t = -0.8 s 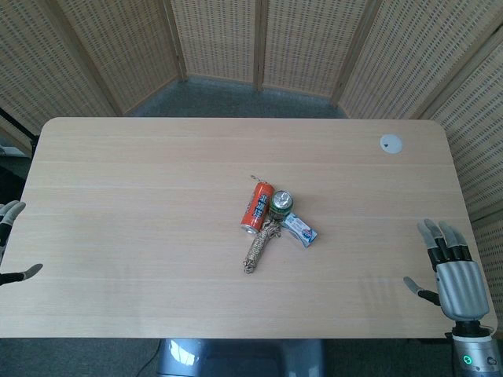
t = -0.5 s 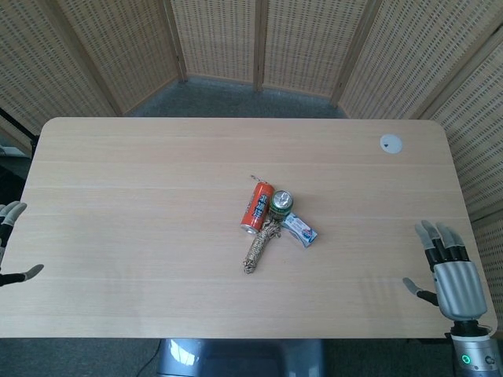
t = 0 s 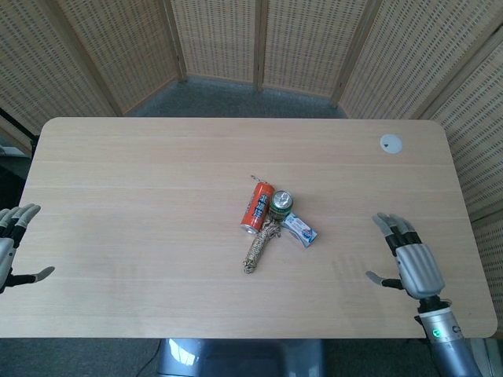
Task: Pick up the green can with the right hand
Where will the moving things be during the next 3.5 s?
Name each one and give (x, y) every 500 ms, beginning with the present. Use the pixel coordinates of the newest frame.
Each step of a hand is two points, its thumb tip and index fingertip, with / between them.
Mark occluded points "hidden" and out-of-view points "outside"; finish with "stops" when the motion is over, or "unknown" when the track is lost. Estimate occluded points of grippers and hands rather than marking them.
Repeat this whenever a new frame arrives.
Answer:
green can: (281, 205) (281, 205) (281, 205) (281, 205) (281, 205) (281, 206) (283, 203) (286, 181)
left robot hand: (54, 268)/(40, 207) (50, 264)/(31, 203) (48, 262)/(26, 202) (50, 262)/(29, 203) (47, 261)/(24, 202) (46, 260)/(23, 201) (48, 261)/(25, 202) (51, 262)/(30, 203)
right robot hand: (367, 273)/(373, 217) (317, 248)/(323, 196) (286, 229)/(294, 179) (281, 220)/(293, 173) (274, 215)/(290, 171) (272, 214)/(277, 193) (273, 210)/(281, 189) (276, 191)/(285, 166)

